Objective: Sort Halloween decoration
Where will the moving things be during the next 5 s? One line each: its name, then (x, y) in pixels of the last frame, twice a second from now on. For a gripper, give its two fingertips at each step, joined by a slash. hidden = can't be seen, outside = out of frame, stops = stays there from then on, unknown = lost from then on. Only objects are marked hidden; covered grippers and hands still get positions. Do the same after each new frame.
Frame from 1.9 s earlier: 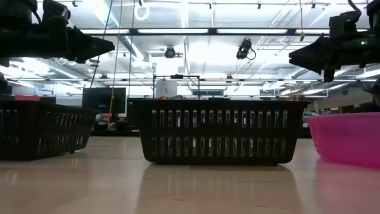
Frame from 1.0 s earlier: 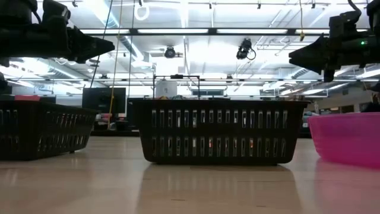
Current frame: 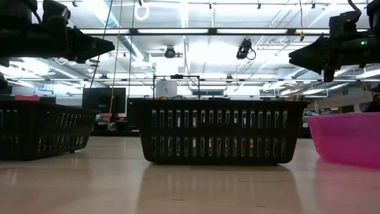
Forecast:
robot's left gripper: (112, 47)/(112, 46) (112, 47)/(112, 46) (112, 47)/(112, 46) (112, 47)/(112, 46) (112, 47)/(112, 45) (112, 45)/(112, 43) (112, 42)/(110, 37) (118, 47)/(117, 43) (137, 48)/(137, 45) (144, 68)/(144, 66) (141, 72)/(140, 69)
robot's right gripper: (288, 56)/(289, 61) (288, 56)/(289, 61) (288, 56)/(289, 61) (288, 56)/(289, 61) (288, 56)/(289, 61) (288, 56)/(289, 61) (289, 48)/(289, 55) (290, 40)/(290, 47) (280, 62)/(281, 68) (253, 96)/(256, 96) (249, 130)/(253, 129)

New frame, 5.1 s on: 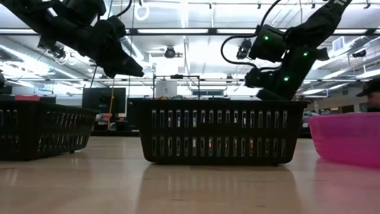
robot's right gripper: (255, 133)/(258, 131) (261, 134)/(264, 131) (267, 141)/(270, 138) (267, 143)/(270, 140) (267, 142)/(268, 140) (258, 137)/(259, 135) (250, 141)/(253, 138) (256, 143)/(258, 140) stops

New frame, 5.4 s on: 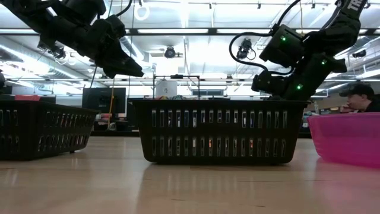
robot's right gripper: (256, 140)/(256, 140) (255, 139)/(255, 139) (251, 135)/(251, 135) (233, 112)/(233, 112) (237, 67)/(237, 68) (245, 93)/(242, 99) (228, 89)/(227, 96) (234, 118)/(235, 118) (234, 125)/(235, 124) (231, 147)/(233, 145) (231, 146)/(233, 144)

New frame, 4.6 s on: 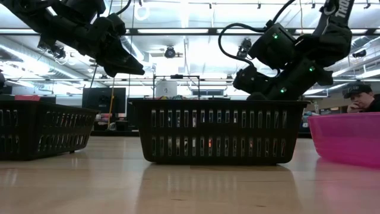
robot's right gripper: (231, 147)/(232, 145) (231, 146)/(233, 144) (235, 133)/(236, 132) (236, 131)/(238, 130) (233, 126)/(239, 125) (228, 141)/(235, 138) (236, 139)/(243, 137) (242, 142)/(250, 141) (246, 143)/(250, 141) (241, 141)/(243, 140) (213, 88)/(211, 92)

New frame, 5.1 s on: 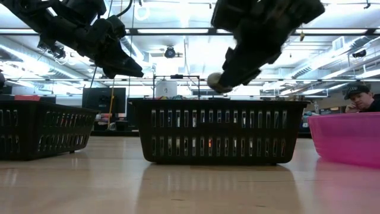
small tan skull: hidden hidden hidden hidden hidden hidden hidden hidden (220, 84) (229, 80) hidden
robot's right gripper: (221, 84)/(217, 90) (218, 85)/(213, 95) (212, 119)/(216, 117) (215, 130)/(221, 124) (218, 145)/(224, 139) (224, 144)/(228, 141) (222, 142)/(225, 139) (215, 111)/(215, 113) (226, 75)/(220, 85) (243, 79)/(233, 96) (265, 118)/(264, 117)

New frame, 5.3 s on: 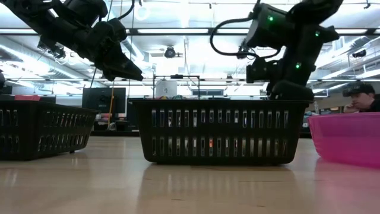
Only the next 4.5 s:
robot's right gripper: (267, 136)/(267, 133) (270, 146)/(269, 143) (269, 145)/(268, 144) (267, 145)/(266, 142) (256, 143)/(256, 140) (258, 145)/(257, 143) (240, 129)/(240, 128) (225, 72)/(220, 81) (237, 86)/(232, 95) (269, 125)/(265, 124)

